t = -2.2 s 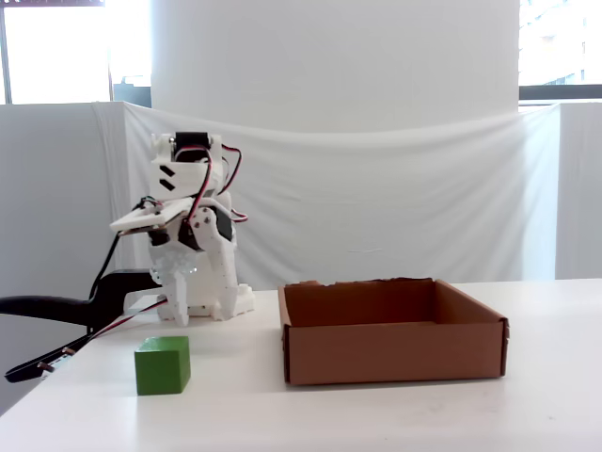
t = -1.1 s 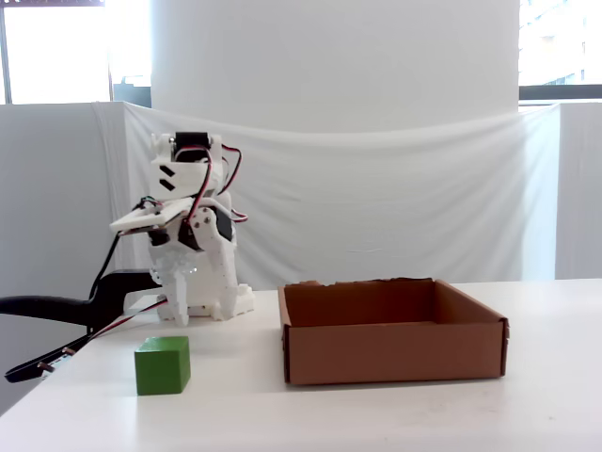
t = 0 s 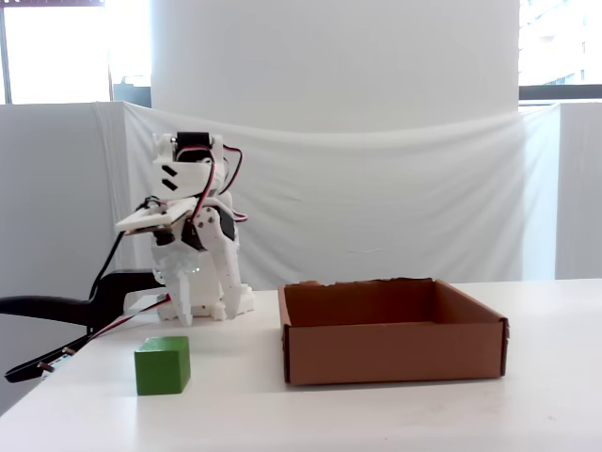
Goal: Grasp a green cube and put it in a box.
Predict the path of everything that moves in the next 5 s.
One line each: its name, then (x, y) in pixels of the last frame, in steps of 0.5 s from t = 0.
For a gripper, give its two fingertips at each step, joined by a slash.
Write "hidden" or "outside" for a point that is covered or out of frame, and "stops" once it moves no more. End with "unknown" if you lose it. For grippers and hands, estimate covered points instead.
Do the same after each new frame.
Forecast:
green cube: (163, 365) (163, 365) (163, 365) (163, 365) (163, 365) (162, 366) (160, 366) (159, 366) (168, 359) (188, 308) (266, 286)
gripper: (187, 324)/(231, 318) (184, 322)/(234, 314) (159, 299)/(227, 293) (137, 313)/(216, 308) (121, 353)/(205, 349) (123, 367)/(196, 366) (130, 373)/(189, 376) (132, 375)/(186, 378) (141, 364)/(194, 368) (160, 316)/(215, 316) (239, 294)/(292, 291)

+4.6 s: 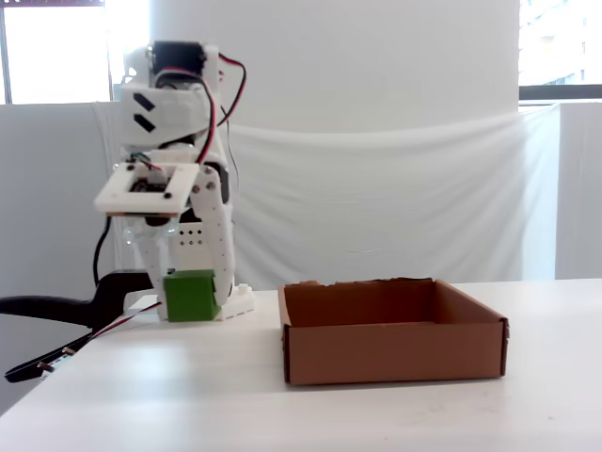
green cube: (193, 296) (284, 283) (340, 288) (344, 317) (345, 323) stops
gripper: (165, 304)/(220, 304) (257, 292)/(310, 288) (316, 295)/(366, 288) (322, 321)/(371, 313) (261, 293)/(325, 281) (196, 287)/(260, 276) (169, 319)/(216, 316) (170, 328)/(216, 325) stops

